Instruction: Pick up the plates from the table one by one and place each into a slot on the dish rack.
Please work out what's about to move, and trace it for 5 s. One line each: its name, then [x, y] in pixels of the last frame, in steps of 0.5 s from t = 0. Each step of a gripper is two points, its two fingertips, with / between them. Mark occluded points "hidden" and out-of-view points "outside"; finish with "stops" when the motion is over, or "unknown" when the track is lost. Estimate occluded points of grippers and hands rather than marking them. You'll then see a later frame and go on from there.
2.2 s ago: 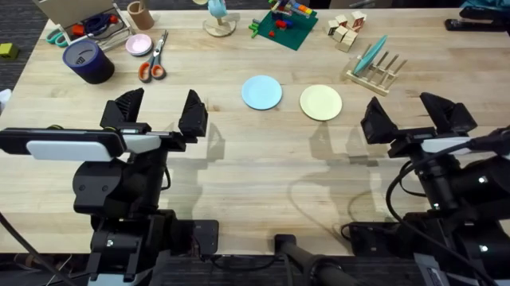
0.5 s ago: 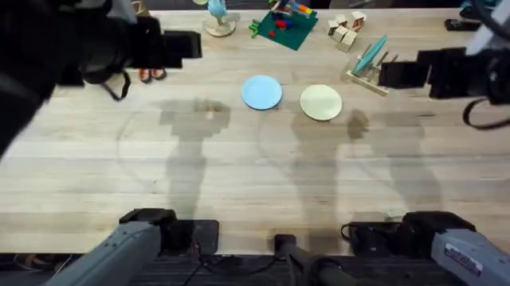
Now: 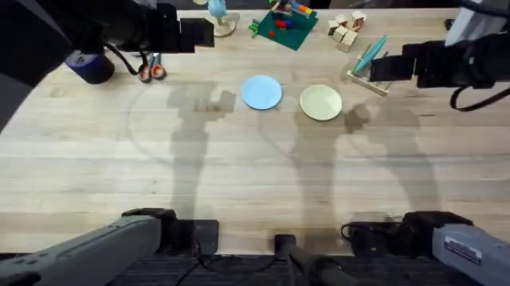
robot's left gripper: [160, 39]/[201, 38] [219, 51]/[219, 51] [244, 75]/[244, 75] [252, 85]/[253, 85] [252, 89]/[252, 89] stops
robot's right gripper: [378, 74]/[422, 73] [378, 74]/[422, 73] [378, 74]/[422, 73] [378, 74]/[422, 73] [377, 77]/[421, 76] [377, 78]/[421, 76] [366, 77]/[406, 78] [308, 66]/[337, 72] [269, 79]/[296, 86] [264, 81]/[287, 90] [267, 87]/[279, 91]

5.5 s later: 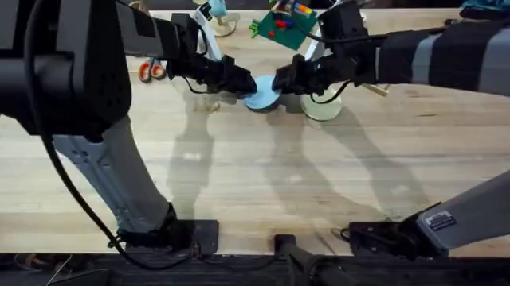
light blue plate: [262, 91] [268, 89] [330, 85] [378, 68] [423, 47] [418, 35] [415, 37] [407, 41] [399, 45] [392, 49] [387, 54]
robot's left gripper: [255, 88]/[255, 88] [248, 81]/[248, 81] [230, 53]/[230, 53] [245, 52]/[252, 58] [231, 41]/[265, 69] stops
robot's right gripper: [276, 88]/[276, 88] [282, 83]/[282, 83] [348, 79]/[348, 79] [406, 60]/[406, 60] [452, 33]/[452, 33] [440, 24]/[441, 24] [439, 23]/[439, 23] [434, 29]/[434, 29] [418, 36]/[418, 36] [411, 38]/[411, 38] [405, 42]/[405, 42]

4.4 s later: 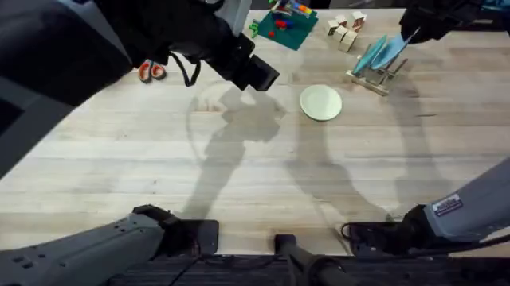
light blue plate: [393, 48] [388, 53] [383, 58] stops
robot's left gripper: [231, 41]/[265, 69] [231, 41]/[265, 69] [231, 41]/[265, 69] [231, 41]/[265, 69] [231, 41]/[265, 69] [231, 41]/[265, 69] [231, 41]/[265, 68] [244, 46]/[267, 61] [297, 36]/[297, 36] [313, 66]/[313, 66] [312, 80]/[312, 80]
robot's right gripper: [412, 38]/[412, 38] [405, 42]/[405, 42] [402, 41]/[407, 43] [398, 42]/[411, 47] [408, 34]/[435, 43] [422, 18]/[476, 36] [424, 54]/[477, 74] [388, 103]/[429, 119] stops

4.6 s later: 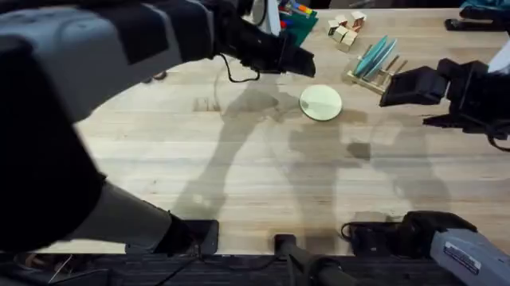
robot's left gripper: [312, 71]/[312, 71] [312, 81]/[312, 81] [313, 90]/[313, 90] [316, 93]/[316, 93] [314, 98]/[314, 98] stops
robot's right gripper: [387, 103]/[427, 119] [387, 103]/[427, 119] [387, 103]/[427, 119] [387, 103]/[427, 119] [387, 103]/[428, 119] [387, 103]/[428, 119] [387, 103]/[428, 119] [387, 103]/[428, 119] [378, 93]/[417, 108] [361, 78]/[394, 91] [347, 86]/[375, 99]

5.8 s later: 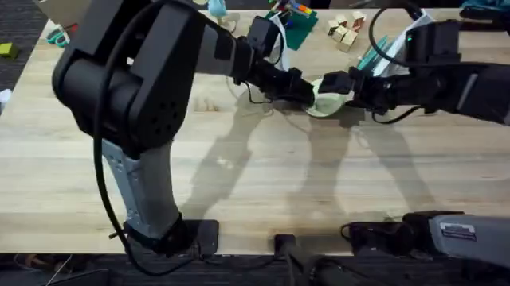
pale yellow plate: [325, 98] [323, 96] [321, 95] [330, 92] [355, 85] [388, 77] [431, 65] [440, 49] [438, 43] [435, 40] [432, 36]
robot's left gripper: [311, 100]/[311, 100] [311, 100]/[311, 100] [309, 98]/[309, 98] [307, 98]/[307, 98] [286, 73]/[286, 73] [256, 72]/[256, 72] [261, 54]/[263, 56] [247, 39]/[276, 72] stops
robot's right gripper: [322, 91]/[347, 102] [326, 95]/[336, 100] [332, 95]/[332, 96] [333, 102]/[333, 102] [362, 90]/[363, 90] [406, 75]/[406, 75] [460, 64]/[460, 64] [461, 42]/[461, 42] [457, 27]/[457, 27] [443, 26]/[443, 26] [452, 27]/[452, 27]

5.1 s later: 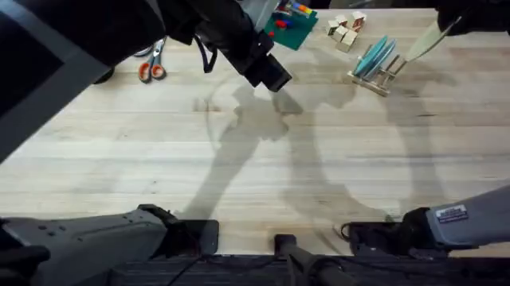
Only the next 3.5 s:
pale yellow plate: [432, 36] [419, 43] [405, 50] [401, 54] [397, 57] [389, 64] stops
robot's right gripper: [452, 27]/[452, 27] [432, 41]/[432, 41] [414, 46]/[414, 46] [415, 46]/[415, 46] [405, 53]/[407, 54] [400, 54]/[413, 59] [421, 22]/[470, 43] [424, 12]/[488, 29]

